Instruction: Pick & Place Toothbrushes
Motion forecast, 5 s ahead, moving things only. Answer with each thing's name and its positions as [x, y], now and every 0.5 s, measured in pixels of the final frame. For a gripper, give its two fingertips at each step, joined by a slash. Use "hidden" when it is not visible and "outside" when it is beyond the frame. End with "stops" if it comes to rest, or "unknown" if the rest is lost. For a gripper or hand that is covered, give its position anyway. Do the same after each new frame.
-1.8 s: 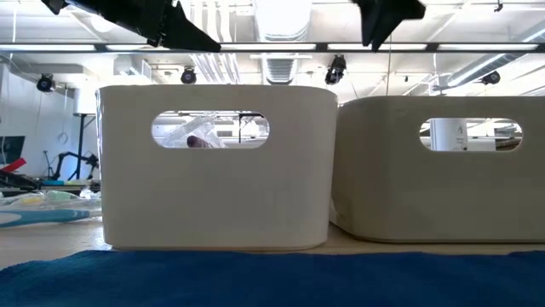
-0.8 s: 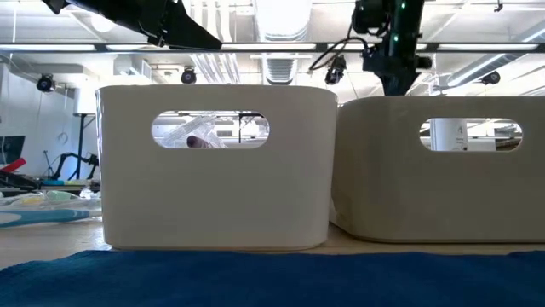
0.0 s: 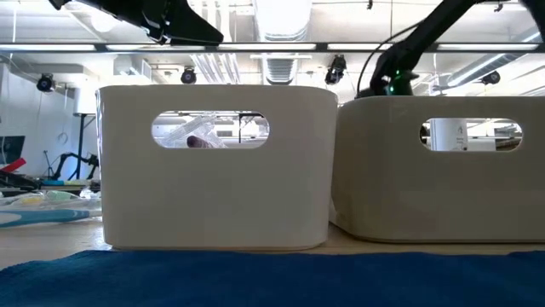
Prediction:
green toothbrush in clear wrapper: hidden hidden hidden hidden hidden hidden [365, 22] [357, 14] [341, 19] hidden hidden
robot's left gripper: [218, 41]/[222, 37] [219, 37]/[223, 33] [219, 36]/[223, 32] [220, 36]/[224, 31] [220, 37]/[224, 32] [220, 36]/[224, 32] [223, 45]/[228, 41] [226, 59]/[232, 49] [236, 29]/outside [237, 27]/outside [266, 7]/outside
robot's right gripper: [420, 172]/[421, 170] [424, 188]/[423, 186] [431, 201]/[430, 200] [423, 200]/[423, 199] [409, 177]/[409, 177] [384, 121]/[384, 121] [373, 55]/[373, 55] [365, 28]/[365, 27] [349, 26]/[349, 24] [323, 8]/[322, 6] outside

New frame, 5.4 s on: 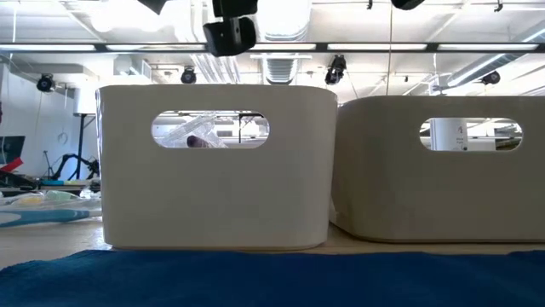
green toothbrush in clear wrapper: hidden hidden hidden hidden hidden [252, 96] [231, 123] [236, 134] [240, 142] hidden hidden
robot's left gripper: outside outside outside outside [267, 66]/[268, 63] [243, 108]/[245, 106] [230, 128]/[232, 127] [235, 139]/[237, 137] [230, 153]/[233, 151] [226, 160]/[229, 159] [222, 175]/[225, 174]
robot's right gripper: outside outside outside outside outside [390, 6]/[397, 7] [426, 54]/[432, 56] [436, 75]/[443, 75] [440, 78]/[445, 78] stops

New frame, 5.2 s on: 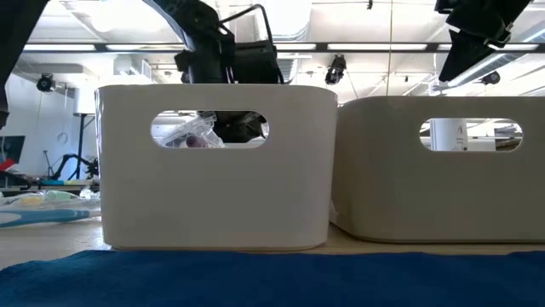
robot's left gripper: [222, 187]/[225, 187] [227, 184]/[239, 178] [217, 159]/[234, 149] [216, 96]/[230, 81] [201, 47]/[212, 36] [192, 45]/[205, 41] [197, 51]/[209, 48] [199, 54]/[211, 53] stops
robot's right gripper: [440, 80]/[446, 80] [443, 86]/[448, 85] [443, 86]/[448, 85] [443, 86]/[448, 85] [439, 86]/[448, 86] [422, 106]/[434, 105] [411, 138]/[426, 138] [405, 170]/[424, 169] [401, 191]/[420, 191] [410, 204]/[422, 203] [415, 202]/[415, 202]

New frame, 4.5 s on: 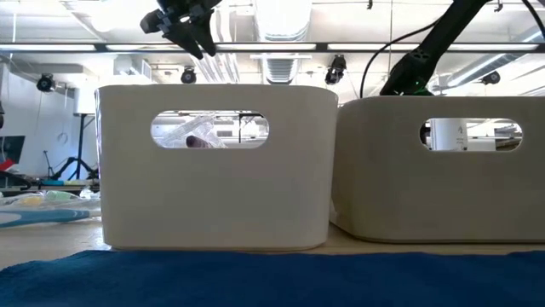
dark blue toothbrush in clear wrapper: hidden hidden hidden hidden [390, 51] [376, 19] [371, 15] [349, 20] [334, 20] [330, 21] [305, 21]
robot's left gripper: [200, 56]/[212, 53] [200, 56]/[211, 54] [199, 57]/[210, 55] [199, 58]/[210, 55] [221, 77]/[231, 71] [269, 44]/[271, 26] [285, 11]/outside [337, 14]/[341, 1] [338, 18]/[341, 8] [339, 14]/[340, 13] [332, 25]/[333, 23]
robot's right gripper: [410, 204]/[422, 203] [415, 202]/[415, 202] [407, 163]/[407, 163] [395, 97]/[395, 97] [369, 31]/[369, 32] outside outside outside outside outside outside

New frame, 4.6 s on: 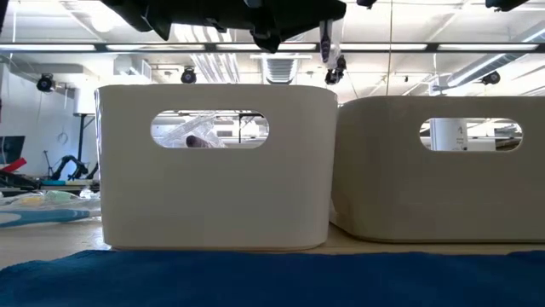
dark blue toothbrush in clear wrapper: [330, 21] [299, 21] [269, 20] [240, 28] [206, 66] [169, 92] [165, 119] [182, 133] [213, 142] [200, 143] [192, 145]
purple toothbrush in clear wrapper: [196, 142] [196, 142] [196, 142] [196, 142] [196, 142] [191, 141] [184, 141] [195, 142] [225, 142] [241, 141] [247, 141]
white plastic bin: [217, 167] [217, 167] [217, 167] [217, 167] [217, 167] [213, 167] [206, 166] [211, 167] [225, 167] stops
robot's left gripper: [339, 15]/[340, 13] [321, 28]/[321, 26] [250, 31]/[251, 27] [255, 32]/[257, 27] [232, 91]/[237, 86] [176, 127]/[180, 124] [192, 124]/[196, 120] [194, 180]/[199, 177] [212, 188]/[221, 181] [198, 184]/[230, 152] [216, 133]/[251, 89]
robot's right gripper: outside outside [379, 46]/[386, 56] [396, 62]/[407, 67] [404, 67]/[415, 69] [405, 70]/[418, 71] stops

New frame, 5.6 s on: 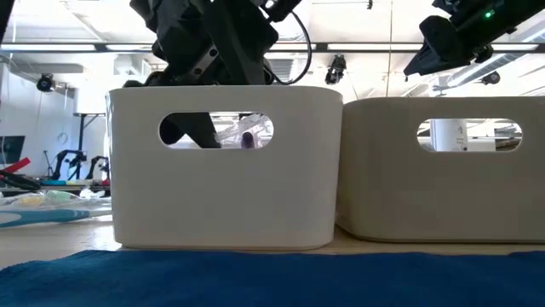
purple toothbrush in clear wrapper: [247, 141] [247, 141] [247, 140] [243, 140] [243, 124] [231, 114] [204, 132] hidden [198, 150] stops
white plastic bin: [225, 167] [225, 167] [228, 167] [238, 166] [247, 156] [239, 150] [224, 164] [221, 167] stops
beige plastic bin: [445, 170] [445, 170] [449, 170] [457, 170] [462, 170] stops
robot's left gripper: [212, 151]/[252, 111] [212, 174]/[256, 139] [219, 181]/[253, 155] [246, 167]/[261, 154] [258, 144]/[266, 137] [257, 108]/[264, 101] [217, 155]/[222, 150] [199, 175]/[203, 172] [220, 158]/[233, 143] [216, 162]/[231, 142] [207, 150]/[225, 127]

